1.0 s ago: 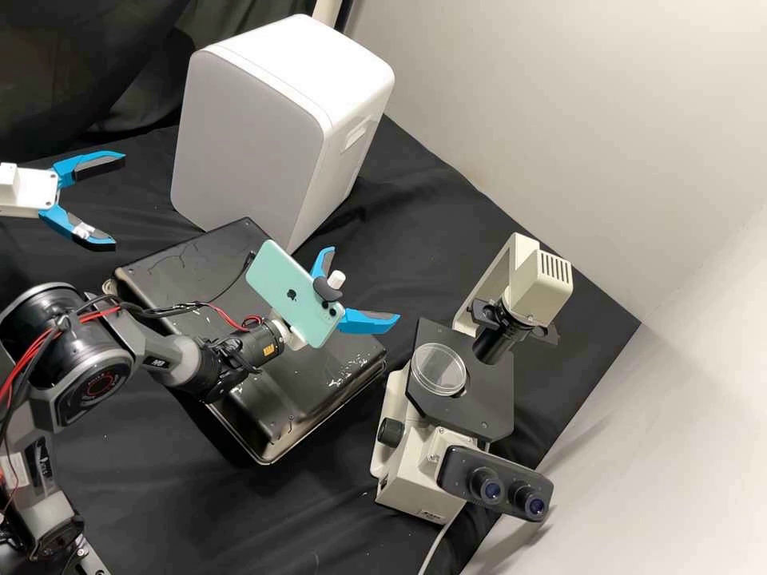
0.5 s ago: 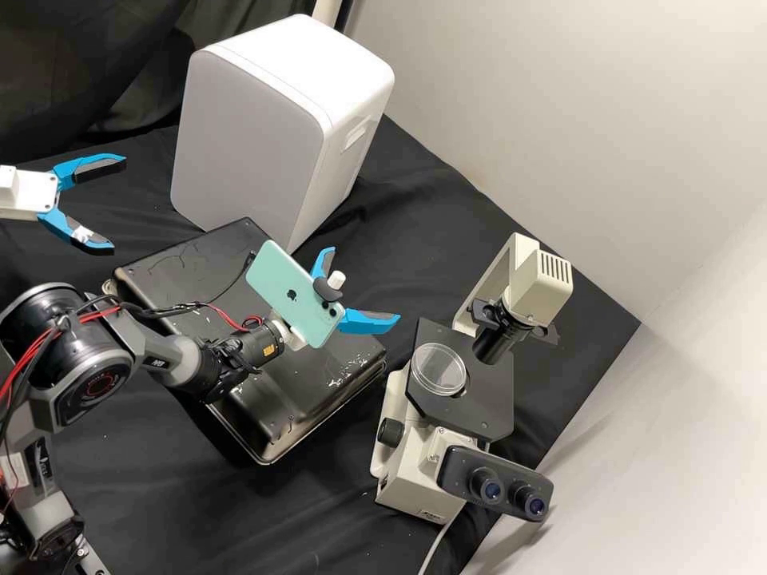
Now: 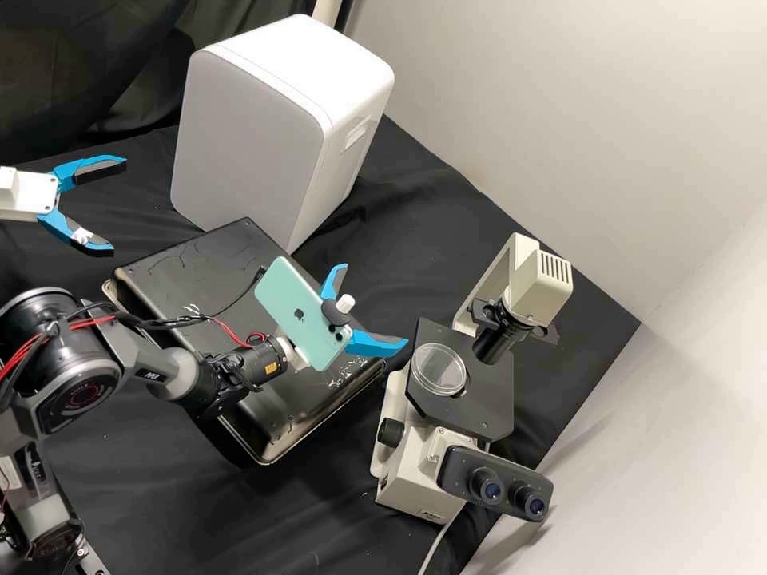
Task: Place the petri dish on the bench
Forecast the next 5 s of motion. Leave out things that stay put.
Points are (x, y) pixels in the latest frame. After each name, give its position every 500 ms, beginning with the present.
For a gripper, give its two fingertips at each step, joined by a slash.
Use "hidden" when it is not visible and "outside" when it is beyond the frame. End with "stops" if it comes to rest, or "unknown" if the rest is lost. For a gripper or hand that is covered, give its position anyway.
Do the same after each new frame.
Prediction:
right gripper: (348, 265)/(409, 341) (362, 278)/(420, 363) (376, 293)/(430, 379) (386, 302)/(438, 388) (398, 307)/(450, 393) (410, 313)/(462, 397) (421, 318)/(474, 401) (426, 321)/(479, 402) (431, 323)/(481, 405) (436, 326)/(482, 402) (442, 330)/(480, 396)

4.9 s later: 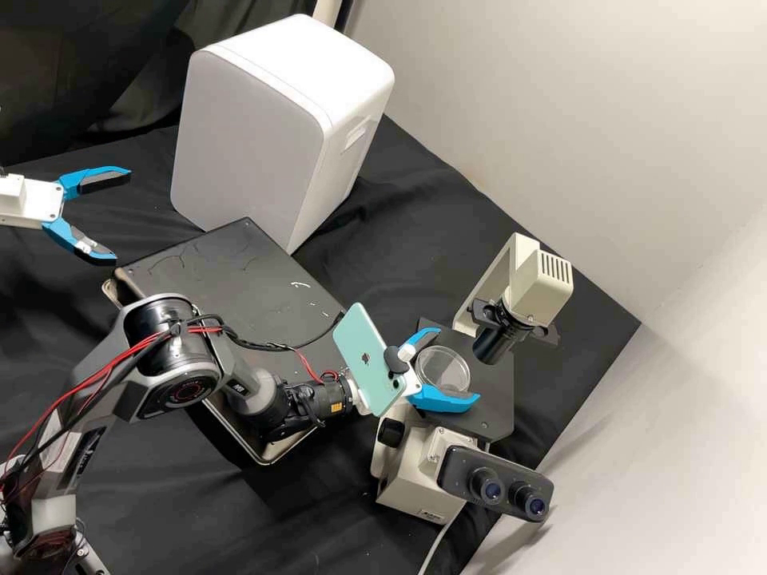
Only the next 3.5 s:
clear petri dish: (442, 371) (443, 372) (442, 370) (416, 357) (387, 342) (353, 321) (334, 321) (315, 321)
right gripper: (441, 329)/(481, 397) (444, 332)/(479, 393) (443, 331)/(478, 391) (416, 318)/(452, 378) (385, 304)/(423, 362) (348, 283)/(391, 335) (328, 284)/(373, 334) (308, 285)/(355, 333)

